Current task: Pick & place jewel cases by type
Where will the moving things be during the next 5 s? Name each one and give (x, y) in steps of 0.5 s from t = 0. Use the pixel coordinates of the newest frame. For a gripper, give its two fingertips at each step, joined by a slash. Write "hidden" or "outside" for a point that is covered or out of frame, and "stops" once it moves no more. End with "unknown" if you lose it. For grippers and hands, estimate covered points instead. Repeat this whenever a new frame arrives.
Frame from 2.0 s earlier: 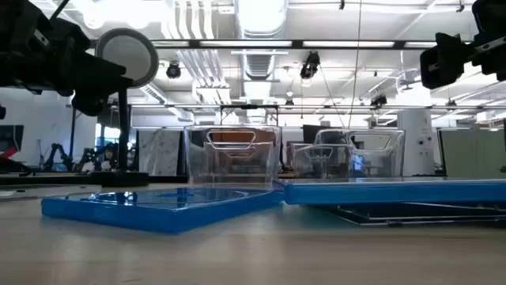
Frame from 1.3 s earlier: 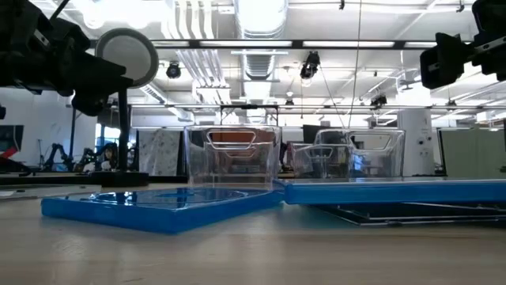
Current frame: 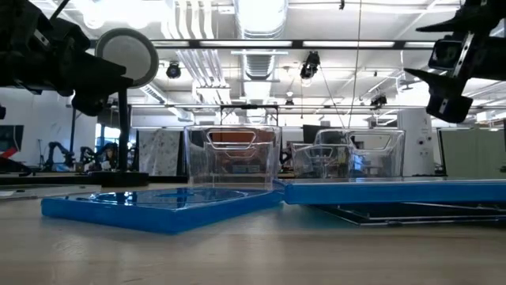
blue plastic disc case: (402, 190) (402, 190) (402, 190) (402, 190) (402, 190) (407, 174) (410, 178) (412, 187) (407, 180) (401, 168) (394, 156)
slim black jewel case: (411, 207) (411, 207) (411, 207) (411, 207) (411, 207) (406, 206) (405, 206) (405, 206) (403, 206) (401, 205) (398, 205)
slim black jewel case: (411, 214) (411, 214) (411, 214) (411, 214) (411, 214) (406, 213) (405, 213) (405, 213) (402, 213) (400, 212) (397, 211)
robot's left gripper: (132, 92)/(126, 84) (132, 93)/(126, 84) (130, 87)/(128, 71) (134, 90)/(136, 74) (129, 88)/(131, 69) (150, 96)/(151, 83) (210, 114)/(213, 102) (263, 143)/(268, 135) (285, 192)/(290, 185) (301, 195)/(308, 188) (291, 197)/(298, 192)
robot's right gripper: (415, 34)/(406, 70) (409, 97)/(424, 129) (397, 114)/(427, 135) (426, 117)/(462, 142) (443, 134)/(483, 162) (435, 156)/(473, 186) (484, 125)/outside outside (482, 169)/outside (440, 104)/(476, 151) (427, 142)/(448, 163)

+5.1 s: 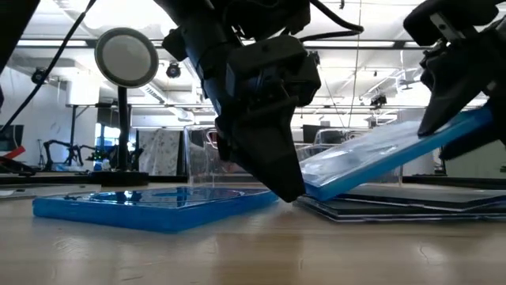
blue plastic disc case: (393, 154) (377, 126) (362, 99) (350, 89) (348, 135) (334, 139) (345, 154) (350, 160) stops
slim black jewel case: (398, 205) (402, 206) (407, 207) stops
slim black jewel case: (396, 211) (401, 213) (406, 214) stops
robot's left gripper: (292, 196)/(298, 191) (250, 162)/(256, 158) (213, 108)/(220, 104) (167, 101)/(174, 91) (149, 107)/(155, 98) (146, 113)/(152, 104) stops
robot's right gripper: (422, 142)/(438, 158) (441, 96)/(444, 103) (371, 30)/(372, 35) (358, 84)/(360, 87) (355, 130)/(358, 132) (353, 122)/(356, 124) (370, 118)/(379, 122) (395, 118)/(409, 120) (384, 135)/(404, 142) (382, 142)/(401, 155) (374, 143)/(385, 152)

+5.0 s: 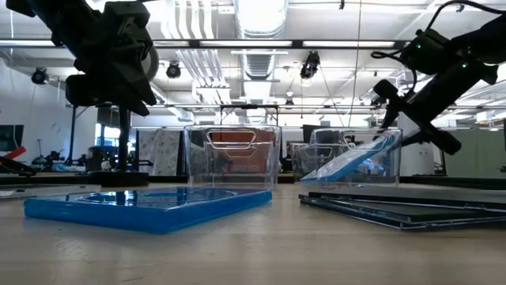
blue plastic disc case: (350, 160) (342, 151) (345, 141) (340, 161) (338, 184) stops
blue plastic disc case: (153, 206) (153, 206) (153, 206) (153, 206) (153, 206) (153, 206) (153, 206) (153, 206) (148, 207) (134, 208) (119, 208)
robot's left gripper: (149, 111)/(155, 103) (149, 111)/(155, 103) (150, 111)/(155, 103) (150, 111)/(156, 103) (151, 111)/(157, 103) (138, 125)/(142, 116) (127, 148)/(130, 138) (109, 181)/(112, 173) (80, 213)/(77, 208) (59, 217)/(52, 212) (27, 244)/(13, 237)
robot's right gripper: (374, 143)/(385, 152) (372, 125)/(373, 126) (370, 101)/(371, 102) (337, 126)/(338, 128) (361, 111)/(369, 108) (426, 83)/(434, 95) (456, 96)/(459, 116) (360, 109)/(368, 140) (210, 153)/(249, 182) (217, 195)/(274, 224) (166, 183)/(215, 218)

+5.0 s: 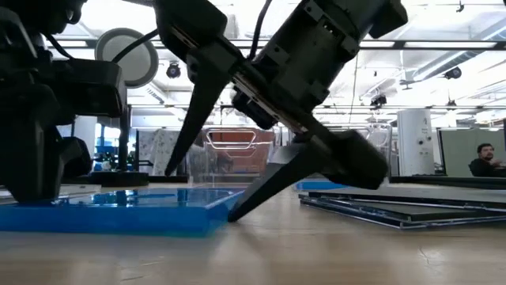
blue plastic disc case: (119, 208) (121, 165) (128, 155) (198, 105) (362, 28) (342, 108) (336, 148) (339, 177) stops
slim black jewel case: (423, 196) (423, 196) (423, 196) (423, 196) (423, 196) (423, 196) (423, 196) (423, 196) (423, 196) (423, 196) (354, 198)
slim black jewel case: (411, 207) (411, 207) (411, 207) (411, 207) (411, 207) (411, 207) (411, 207) (411, 207) (411, 207) (411, 207) (374, 208)
slim black jewel case: (410, 215) (410, 215) (410, 215) (410, 215) (410, 215) (410, 215) (410, 215) (410, 215) (410, 215) (410, 215) (378, 216)
robot's left gripper: (27, 244)/(13, 237) (40, 241)/(27, 233) (61, 234)/(50, 226) (26, 169)/(13, 155) (61, 71)/(54, 48) (83, 56)/(80, 34) (98, 57)/(97, 36) (99, 58)/(98, 38) (98, 63)/(97, 44) (91, 64)/(89, 44) (91, 64)/(88, 44)
robot's right gripper: (166, 183)/(215, 218) (144, 102)/(185, 143) (143, 104)/(173, 135) (211, 96)/(212, 97) (368, 22)/(369, 23) (345, 101)/(346, 102) (339, 129)/(350, 136) (397, 88)/(416, 91) outside outside (470, 192)/outside

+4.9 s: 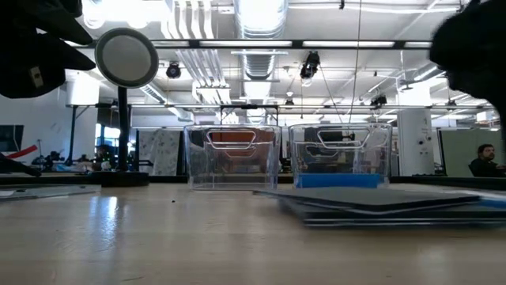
blue plastic disc case: (500, 201) (476, 206) (471, 207) (447, 205) (386, 203) (325, 200) (301, 199) (301, 199) (295, 191) (281, 171) (273, 148)
slim black jewel case: (364, 198) (311, 198) (300, 198) (276, 197) (215, 196) (155, 194) (131, 193) (133, 193) (126, 193) (107, 191) (91, 190)
slim black jewel case: (385, 208) (329, 208) (318, 208) (292, 208) (226, 206) (161, 204) (134, 203) (134, 203) (130, 203) (118, 203) (107, 203)
slim black jewel case: (389, 216) (335, 216) (324, 216) (297, 215) (229, 213) (161, 211) (134, 211) (134, 211) (129, 210) (118, 210) (106, 210)
robot's left gripper: (91, 64)/(88, 44) (91, 64)/(89, 44) (92, 62)/(90, 41) (89, 60)/(87, 39) (88, 84)/(87, 64) (172, 74)/(175, 57) (201, 162)/(208, 156) (200, 174)/(207, 171) (201, 204)/(209, 202) (205, 199)/(213, 196) (203, 196)/(210, 193)
robot's right gripper: outside (343, 98)/(379, 132) outside outside (341, 151)/(372, 175) (377, 169)/(412, 187) (379, 165)/(419, 187) (355, 182)/(388, 201) (326, 181)/(355, 201) (270, 109)/(294, 139) (281, 126)/(293, 140)

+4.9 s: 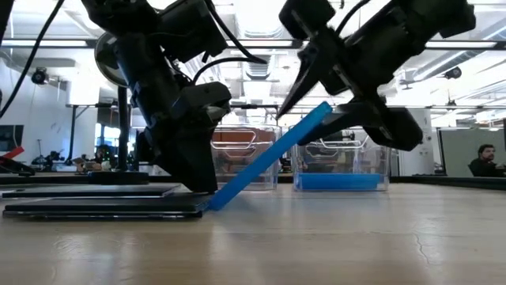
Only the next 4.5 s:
blue plastic disc case: (270, 156) (287, 116) (308, 101) (331, 104) (336, 109) (331, 117) (328, 143) (340, 169) stops
slim black jewel case: (109, 203) (98, 204) (93, 204) stops
slim black jewel case: (108, 210) (98, 211) (93, 211) stops
robot's left gripper: (204, 197)/(211, 194) (204, 166)/(212, 159) (208, 69)/(214, 54) (210, 34)/(216, 17) (213, 15)/outside (215, 10)/outside (216, 9)/outside (210, 22)/(214, 4) (99, 113)/(103, 107) (21, 151)/(28, 146)
robot's right gripper: (278, 122)/(295, 142) (293, 110)/(296, 114) (329, 36)/(331, 40) (363, 81)/(365, 82) (341, 96)/(343, 98) (343, 99)/(345, 100) (336, 126)/(340, 128) (351, 121)/(376, 132) (343, 67)/(372, 100) (248, 97)/(281, 150)

